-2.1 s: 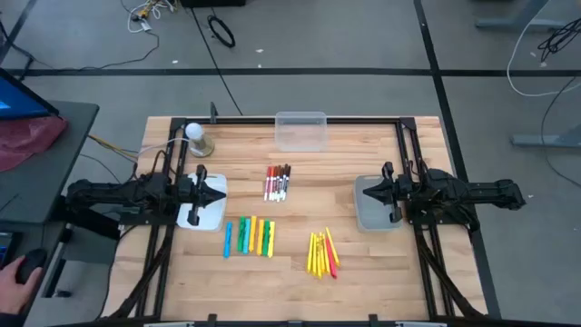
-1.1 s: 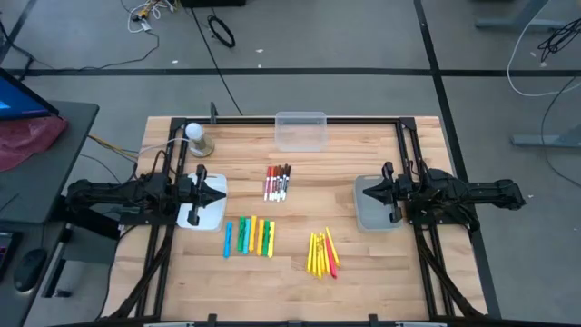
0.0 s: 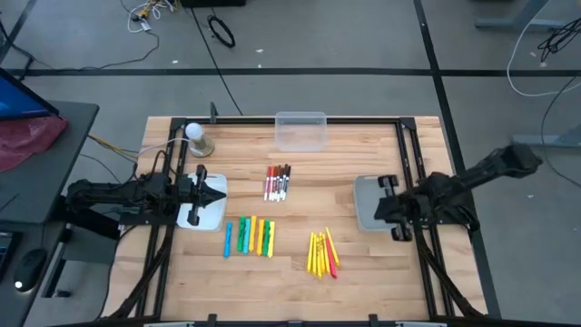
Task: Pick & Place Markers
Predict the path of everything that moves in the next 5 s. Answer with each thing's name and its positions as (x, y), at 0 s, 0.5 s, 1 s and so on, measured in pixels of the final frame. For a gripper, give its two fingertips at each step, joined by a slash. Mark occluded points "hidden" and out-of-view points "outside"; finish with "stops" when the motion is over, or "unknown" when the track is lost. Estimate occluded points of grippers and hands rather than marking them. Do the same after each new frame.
robot's right gripper: (373, 220)/(373, 219) (321, 215)/(321, 215) (289, 215)/(289, 214) (326, 247)/(327, 246) (332, 269)/(339, 264) (331, 260)/(337, 256) (333, 258)/(337, 254) (335, 256)/(337, 254) (338, 254)/(340, 252) (337, 240)/(339, 239) (379, 211)/(381, 210)

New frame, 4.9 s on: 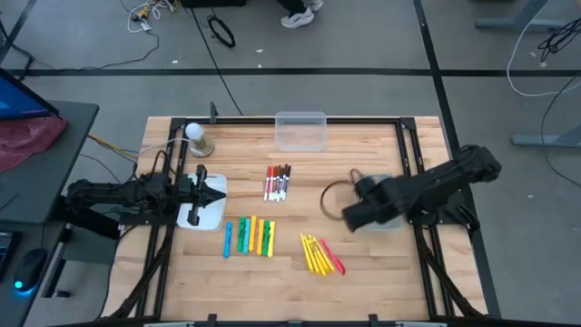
robot's left gripper: (226, 195)/(226, 195) (226, 195)/(226, 195) (226, 195)/(226, 195) (225, 190)/(225, 191) (211, 162)/(211, 162) (247, 169)/(247, 169) (267, 177)/(269, 179) stops
robot's right gripper: (369, 210)/(371, 209) (374, 221)/(377, 220) (367, 212)/(371, 212) (359, 188)/(369, 185) (315, 175)/(319, 165) (306, 201)/(307, 191) (314, 202)/(316, 191) stops

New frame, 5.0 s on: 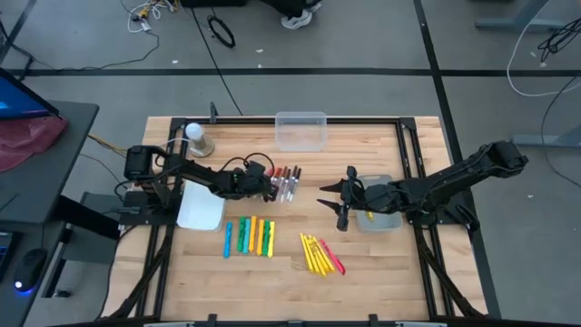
white marker with pink cap: (266, 183) (262, 178) (255, 172) (219, 193) (201, 197) (205, 199) (202, 199) (193, 199) stops
robot's left gripper: (265, 181)/(267, 182) (264, 173)/(266, 173) (256, 171)/(257, 172) (221, 194)/(222, 195) (200, 199)/(204, 202) (204, 197)/(215, 203) (258, 205)/(265, 215) (244, 270)/(248, 276) (219, 276)/(229, 279) (224, 258)/(236, 260) (223, 247)/(234, 249)
robot's right gripper: (317, 200)/(320, 189) (320, 199)/(322, 190) (320, 199)/(320, 199) (328, 195)/(328, 195) (318, 191)/(318, 191) (313, 192)/(313, 192) (313, 199)/(313, 199) (311, 206)/(311, 206) (312, 212)/(312, 212) stops

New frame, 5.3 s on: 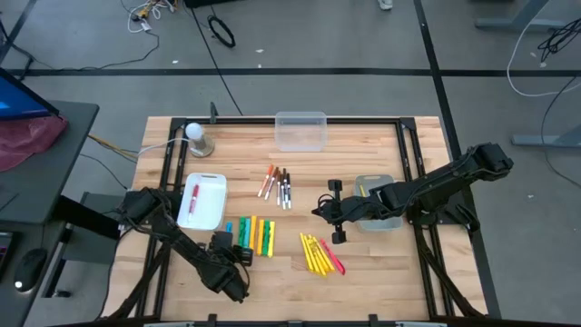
thick blue marker: (228, 240) (230, 240) hidden hidden (330, 207) (330, 186) (330, 165) (330, 153) hidden hidden hidden
robot's left gripper: (224, 246)/(235, 247) (226, 250)/(230, 250) (233, 258)/(237, 259) (283, 227)/(287, 230) (323, 210)/(326, 214) (322, 207)/(326, 213) (280, 203)/(292, 214) (263, 202)/(271, 208) stops
robot's right gripper: (312, 212)/(312, 212) (312, 212)/(312, 212) (314, 211)/(314, 211) (313, 218)/(313, 216) (329, 217)/(325, 202) (328, 209)/(328, 205) (321, 180)/(321, 177) (299, 139)/(300, 136) (301, 132)/(301, 129) stops

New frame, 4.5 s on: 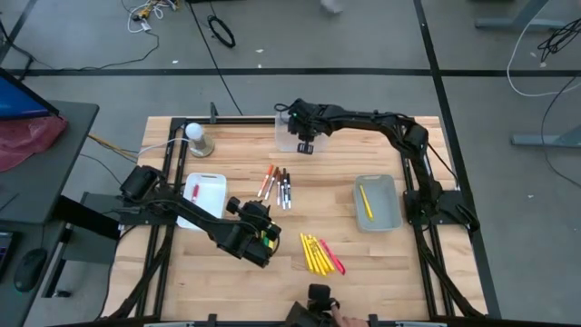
robot's left gripper: (263, 201)/(270, 205) (263, 204)/(270, 209) (263, 204)/(270, 209) (265, 209)/(272, 214) (278, 206)/(285, 212) (285, 194)/(291, 200) (289, 191)/(295, 198) stops
robot's right gripper: (303, 134)/(303, 130) (301, 132)/(303, 126) (298, 131)/(300, 125) (325, 195)/(325, 191) (343, 247)/(343, 247) (334, 256)/(333, 246) (330, 259)/(330, 245) (334, 255)/(333, 242) (334, 254)/(334, 240) (330, 256)/(330, 243) (332, 252)/(332, 243)

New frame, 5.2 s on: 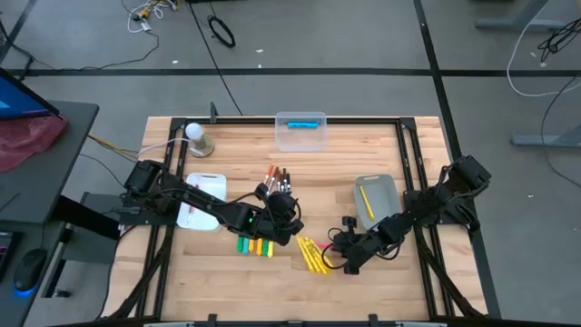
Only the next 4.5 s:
pink highlighter: (338, 251) (339, 244) (347, 227) (375, 203) (383, 201) (378, 201) stops
robot's left gripper: (292, 192)/(298, 198) (292, 192)/(298, 198) (292, 192)/(298, 198) (292, 191)/(298, 197) (292, 191)/(298, 197) (292, 191)/(298, 197) (292, 191)/(298, 197) (292, 192)/(298, 198) (298, 208)/(302, 216) (267, 242)/(271, 250)
robot's right gripper: (332, 248)/(332, 245) (333, 243)/(333, 242) (337, 228)/(337, 227) (377, 203)/(377, 202) (379, 196)/(380, 196) (368, 195)/(370, 195) (367, 197)/(369, 196) (364, 197)/(371, 193) (343, 211)/(346, 203) (324, 233)/(323, 222)

